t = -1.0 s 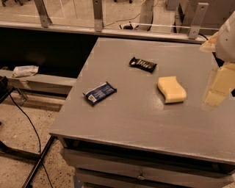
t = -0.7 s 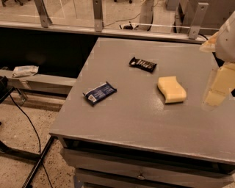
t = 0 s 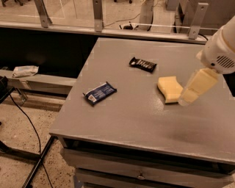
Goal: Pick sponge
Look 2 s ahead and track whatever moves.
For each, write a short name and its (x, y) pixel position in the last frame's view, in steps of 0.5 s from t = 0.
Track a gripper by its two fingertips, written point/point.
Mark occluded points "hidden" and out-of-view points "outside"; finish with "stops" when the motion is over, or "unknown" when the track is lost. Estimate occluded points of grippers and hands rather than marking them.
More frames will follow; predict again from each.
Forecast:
yellow sponge: (172, 90) (172, 90) (172, 90) (175, 89) (177, 89)
robot gripper: (183, 103)/(198, 56) (165, 104)/(187, 68) (162, 106)/(180, 75) (163, 99)/(180, 78) (164, 92)/(180, 81)

